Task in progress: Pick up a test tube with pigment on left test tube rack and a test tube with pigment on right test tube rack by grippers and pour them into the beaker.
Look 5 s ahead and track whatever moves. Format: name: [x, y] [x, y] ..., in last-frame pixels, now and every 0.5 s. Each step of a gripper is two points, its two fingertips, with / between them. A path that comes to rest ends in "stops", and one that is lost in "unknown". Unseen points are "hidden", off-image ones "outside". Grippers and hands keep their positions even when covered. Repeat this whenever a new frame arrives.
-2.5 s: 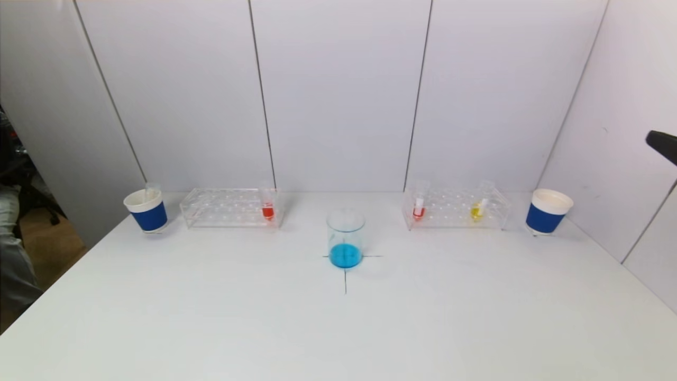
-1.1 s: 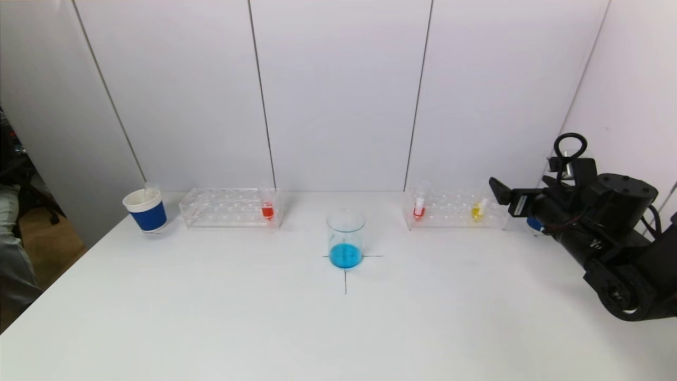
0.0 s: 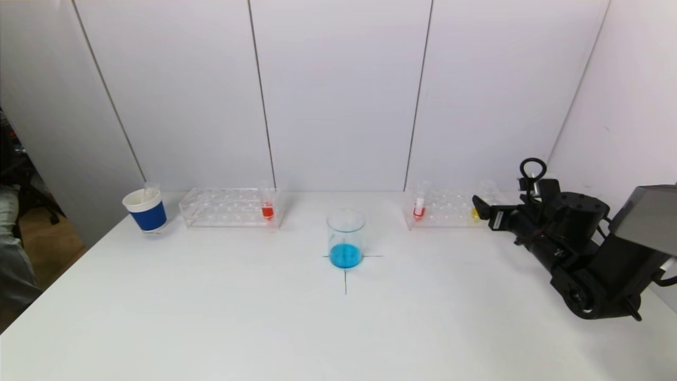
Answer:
robot's right gripper: [481, 194]/[525, 196] [480, 194]/[523, 196] [476, 190]/[519, 192] [472, 185]/[514, 187] [469, 183]/[510, 185] [468, 183]/[508, 185] [469, 182]/[509, 185] [469, 182]/[509, 185] [480, 183]/[495, 184] stops

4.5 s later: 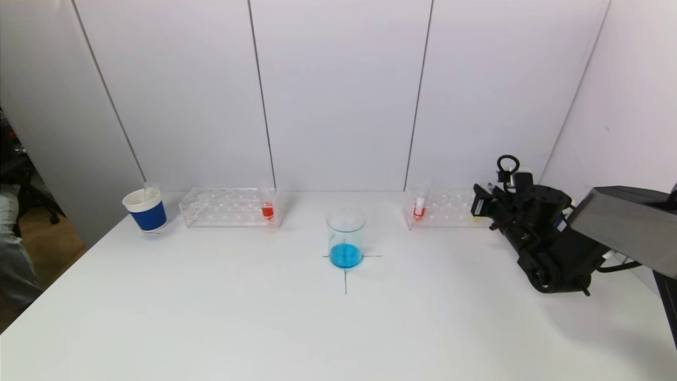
test tube with yellow pigment: [482, 202] [484, 198] [487, 184] [494, 155] [502, 125] [469, 114] [423, 109] [388, 116] [362, 132] [357, 149] [352, 166]
robot's right gripper: [483, 183]/[493, 184] [484, 182]/[494, 182] [486, 171]/[496, 171] [496, 143]/[507, 143] [504, 103]/[516, 103] [465, 78]/[477, 76] [411, 79]/[422, 74] [371, 97]/[380, 89] [349, 122]/[356, 112] [342, 150]/[346, 140] [339, 165]/[343, 154]

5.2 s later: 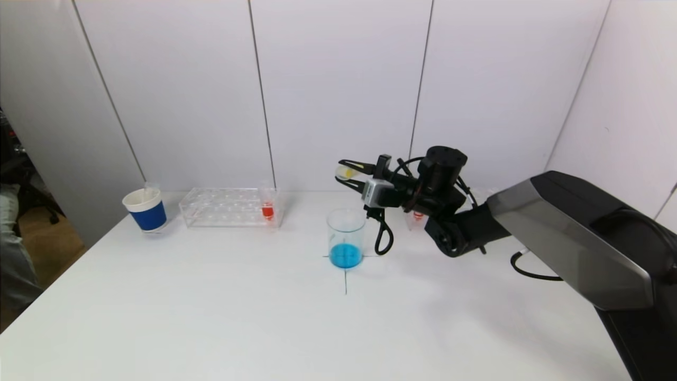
test tube with yellow pigment: [350, 173] [353, 175] [356, 179] [357, 179] [357, 178] [358, 177] [358, 177] [358, 176] [360, 174] [361, 171] [366, 159]
robot's right gripper: [339, 169]/[343, 158] [344, 176]/[347, 165] [345, 180]/[347, 169] [346, 179]/[348, 168] [346, 180]/[347, 169] [345, 178]/[346, 168] [346, 179]/[347, 169] [348, 181]/[348, 171] [348, 177]/[347, 168] [351, 175]/[350, 167] [352, 172]/[350, 164]

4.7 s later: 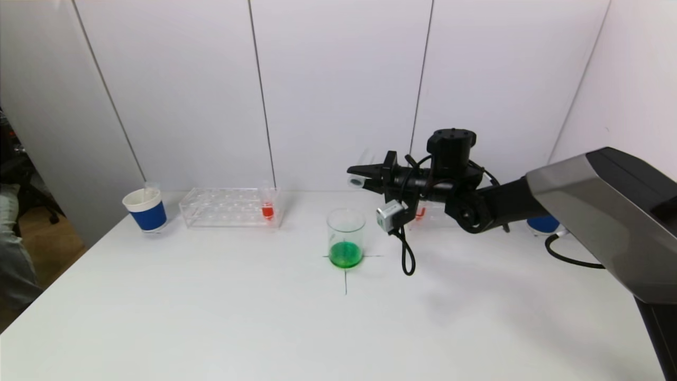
test tube with yellow pigment: [362, 169] [369, 150] [376, 132] [394, 113] [457, 97] [520, 81] [554, 87] [565, 114] [575, 140] [574, 161] [568, 173]
robot's right gripper: [352, 174]/[350, 165] [349, 173]/[347, 165] [350, 146]/[352, 134] [375, 94]/[384, 83] [442, 36]/[456, 32] [513, 42]/[528, 41] [578, 56]/[594, 57] [601, 91]/[617, 94] [584, 120]/[598, 122] [579, 144]/[592, 147] [573, 154]/[585, 157]

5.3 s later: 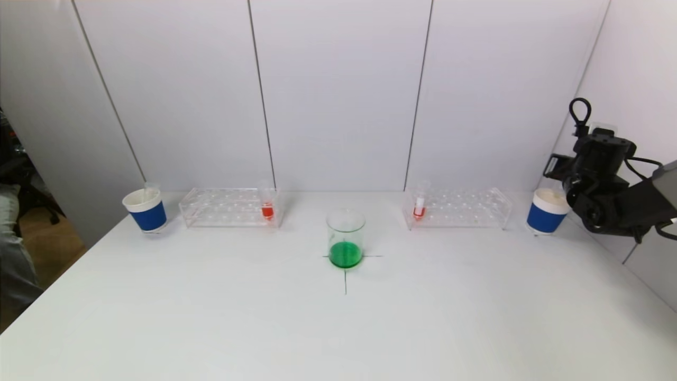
test tube with yellow pigment: [563, 176] [557, 186] [553, 194] [552, 198] [551, 202] stops
robot's right gripper: [569, 156]/[581, 159] [565, 164]/[576, 167] [561, 173]/[573, 176] [562, 171]/[574, 174] [562, 170]/[576, 174] [548, 166]/[592, 178] [551, 160]/[601, 173] [561, 127]/[624, 139] [626, 154]/outside outside outside

